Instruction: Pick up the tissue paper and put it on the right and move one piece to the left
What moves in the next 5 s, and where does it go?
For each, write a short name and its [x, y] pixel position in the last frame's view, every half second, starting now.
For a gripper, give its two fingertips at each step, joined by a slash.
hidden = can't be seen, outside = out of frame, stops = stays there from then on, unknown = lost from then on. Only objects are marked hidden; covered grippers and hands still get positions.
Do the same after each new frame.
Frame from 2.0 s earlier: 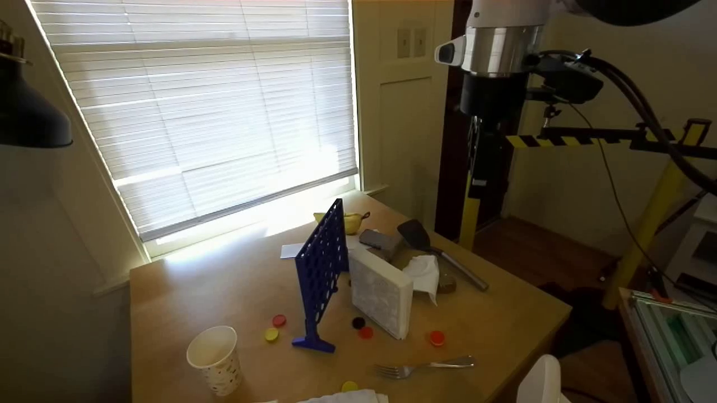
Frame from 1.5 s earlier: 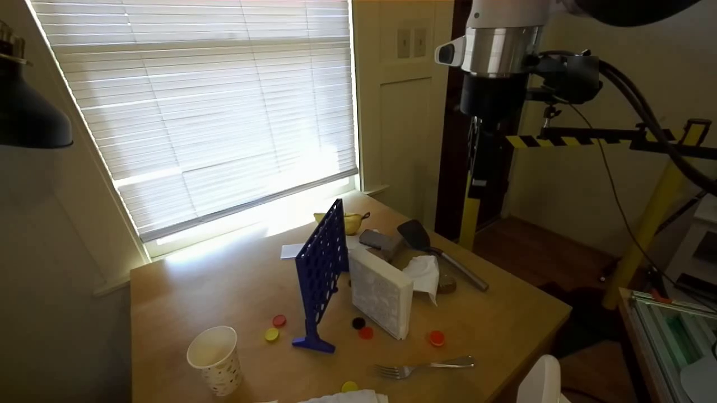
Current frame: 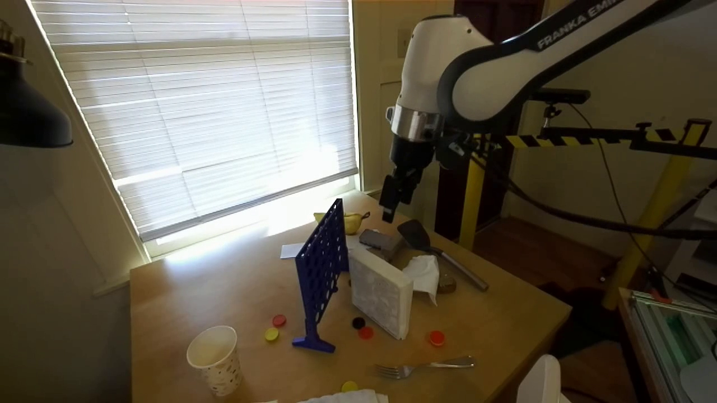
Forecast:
gripper: [405, 203]/[388, 220] [399, 207]/[381, 224] [400, 217]/[380, 233] [390, 226]/[372, 238] [381, 234]/[367, 244] [376, 241]/[363, 250] stops

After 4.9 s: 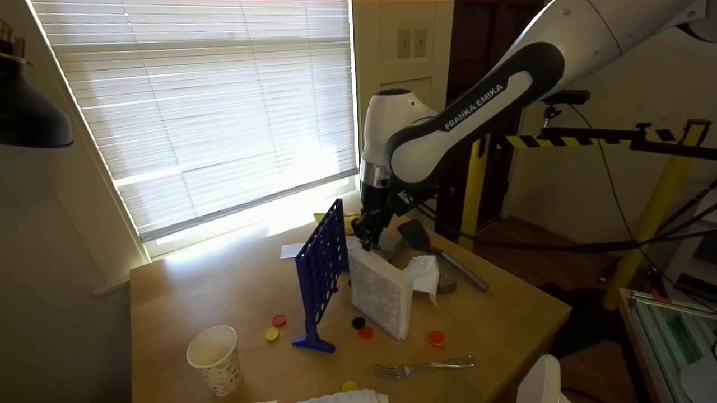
white tissue paper: [383, 282] [383, 282] [383, 282] [383, 282] [383, 282] [383, 282] [383, 282] [383, 282] [382, 281] [379, 274] [377, 261]
gripper: [375, 243]/[367, 248] [374, 243]/[367, 248] [374, 244]/[367, 248] [372, 247]/[366, 251] [371, 249]/[365, 253] [373, 249]/[364, 255] [372, 251]/[367, 255] [368, 251]/[368, 252] [367, 251]/[366, 251] [364, 242]/[363, 242] [372, 225]/[372, 225]

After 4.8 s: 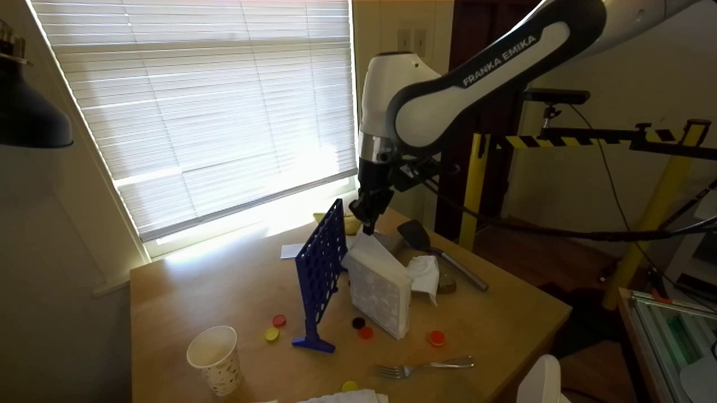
white tissue paper: [376, 268] [378, 252] [385, 234] [399, 224] [413, 214] [428, 229] [432, 248] [434, 256] [436, 262] [433, 269] [432, 272]
white tissue paper: [381, 282] [381, 277] [381, 271] [381, 266] [382, 260] [395, 255] [402, 262] [401, 263] [397, 272] stops
gripper: [368, 232]/[368, 232] [380, 215]/[380, 216] [395, 197]/[395, 197] [410, 178]/[410, 178] [419, 172]/[419, 172] [427, 189]/[427, 189] [432, 211]/[432, 212] [434, 219]/[434, 219] [426, 233]/[426, 234] [427, 241]/[424, 245] [420, 224]/[407, 239]

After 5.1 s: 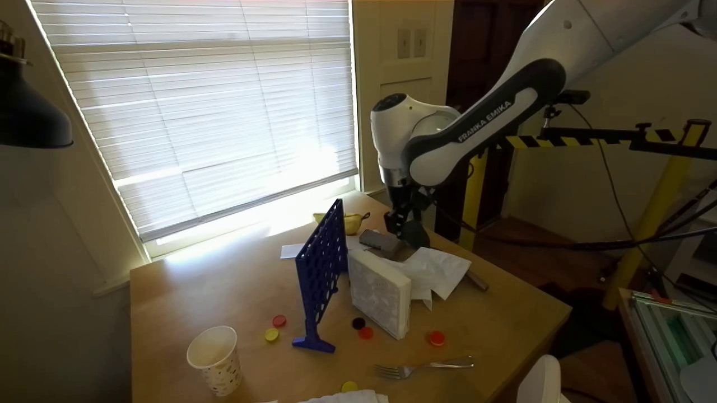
gripper: [417, 219]/[402, 237] [413, 219]/[394, 237] [424, 229]/[412, 242] [422, 247]/[412, 250] [410, 258]/[398, 259] [404, 265]/[397, 266] [400, 267]/[399, 268] [403, 266]/[397, 266] [408, 265]/[396, 265] [408, 271]/[398, 270] [406, 268]/[402, 267]

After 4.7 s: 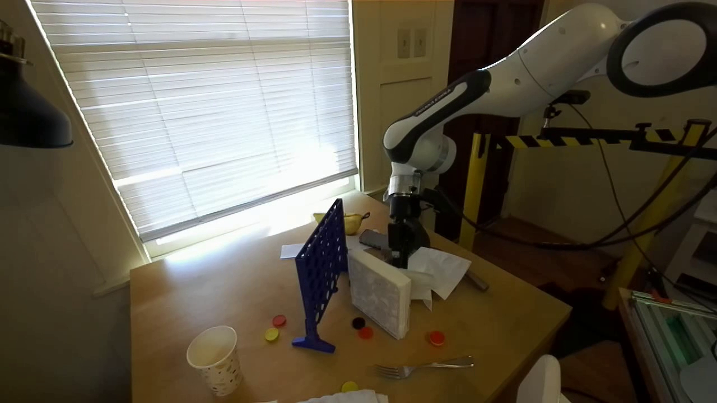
white tissue paper: [397, 282] [397, 281] [397, 279] [397, 280] [396, 281] [394, 280] [390, 276] [381, 272] [372, 269] [345, 278] [297, 316]
gripper: [405, 270]/[399, 269] [409, 268]/[404, 266] [414, 266]/[408, 260] [412, 269]/[407, 264] [406, 276]/[400, 270] [398, 273]/[398, 273] [401, 260]/[401, 260] [413, 201]/[413, 200] [396, 193]/[396, 193] [312, 207]/[312, 207] [283, 269]/[282, 270]

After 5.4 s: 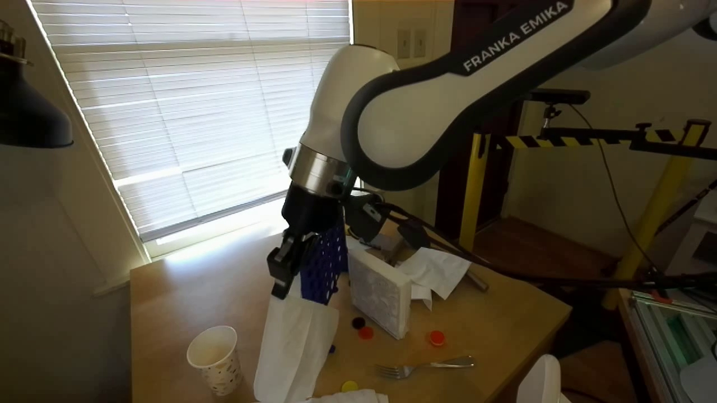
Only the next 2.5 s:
white tissue paper: [294, 351] [304, 365] [314, 378] [318, 383] [315, 376] [314, 377]
gripper: [280, 293]/[280, 293] [272, 315]/[271, 316] [291, 356]/[291, 357] [310, 351]/[304, 372] [383, 281]/[380, 316] [480, 200]/[476, 219]

